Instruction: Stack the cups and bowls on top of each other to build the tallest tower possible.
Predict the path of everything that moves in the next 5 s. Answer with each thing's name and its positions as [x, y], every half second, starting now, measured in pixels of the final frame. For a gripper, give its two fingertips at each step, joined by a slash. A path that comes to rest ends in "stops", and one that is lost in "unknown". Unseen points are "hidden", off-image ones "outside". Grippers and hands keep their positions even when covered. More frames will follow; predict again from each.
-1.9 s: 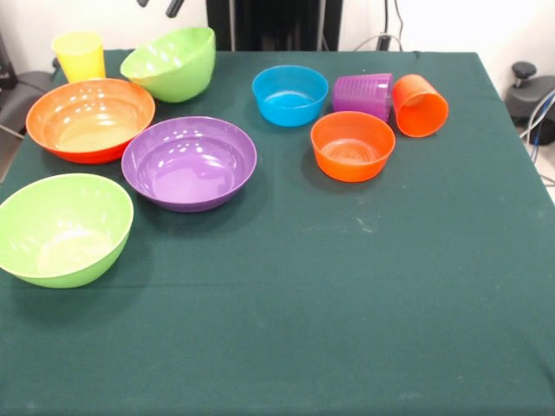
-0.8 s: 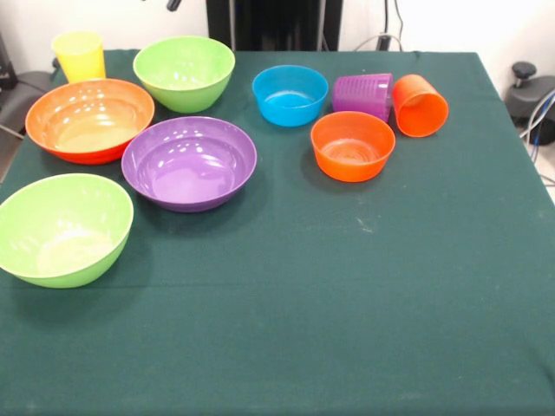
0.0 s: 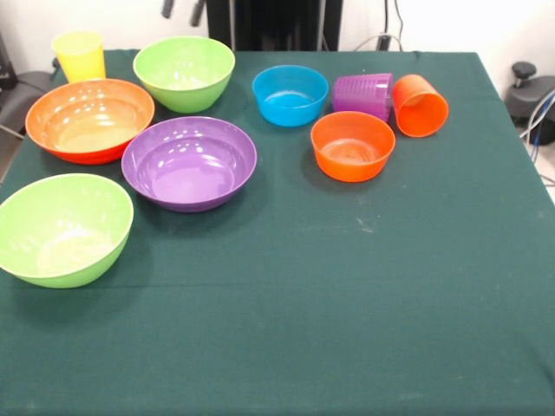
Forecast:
green bowl: [184, 74] [184, 74] [184, 74] [184, 74] [184, 74] [187, 71] [196, 64] [197, 60] [178, 70] stops
red gripper with black fingers: [166, 16]/[194, 25] [189, 17]/[216, 24] [185, 9]/[213, 17] [185, 8]/[213, 16] [183, 9]/[213, 18] [193, 17]/[223, 26] [224, 41]/[253, 48] [257, 56]/[285, 62] [278, 57]/[305, 62] [294, 58]/[322, 63] [298, 46]/[327, 51]

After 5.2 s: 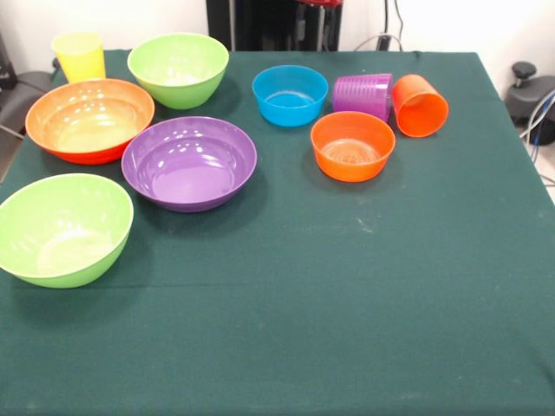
red gripper with black fingers: [300, 39]/[329, 45] [313, 35]/[342, 39] [314, 27]/[343, 31] [310, 23]/[339, 28] [303, 42]/[332, 43] [292, 61]/[321, 61] [283, 66]/[310, 67] [269, 67]/[296, 66] [255, 64]/[281, 63] [243, 62]/[269, 61] [233, 60]/[257, 60]

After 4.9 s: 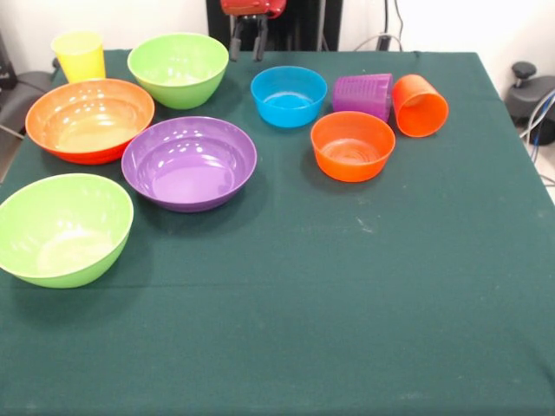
red gripper with black fingers: [233, 61]/[258, 60] [232, 59]/[256, 59] [224, 52]/[249, 54] [216, 46]/[241, 47] [216, 40]/[243, 39] [227, 40]/[254, 39] [235, 44]/[262, 41] [228, 44]/[254, 42] [204, 41]/[227, 41] [176, 35]/[194, 35] [173, 34]/[190, 35]

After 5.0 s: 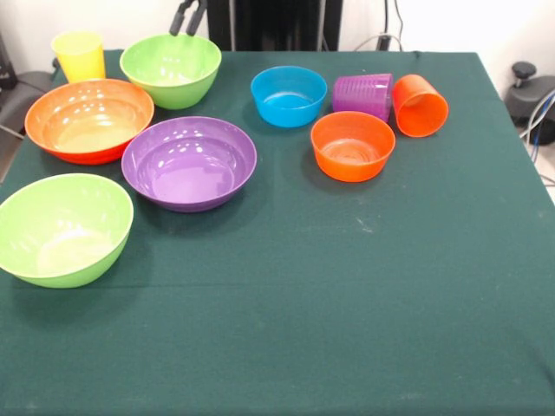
green bowl: [171, 70] [171, 70] [171, 70] [172, 69] [178, 67] [185, 65] [190, 64] [190, 66] [194, 71] [201, 73] [202, 74]
red gripper with black fingers: [173, 34]/[190, 35] [179, 39]/[196, 38] [194, 52]/[213, 49] [210, 63]/[231, 60] [220, 72]/[242, 69] [226, 76]/[249, 72] [230, 78]/[253, 73] [230, 77]/[253, 72] [231, 74]/[254, 68] [238, 74]/[263, 68] [240, 75]/[265, 68]

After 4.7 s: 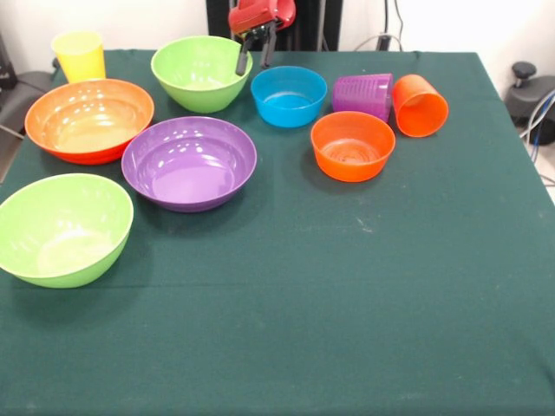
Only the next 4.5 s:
red gripper with black fingers: [240, 75]/[265, 68] [240, 75]/[265, 68] [242, 75]/[267, 69] [244, 76]/[269, 69] [245, 76]/[270, 69] [245, 76]/[269, 69] [243, 75]/[268, 68] [240, 73]/[265, 65] [232, 70]/[258, 62] [214, 61]/[240, 54]

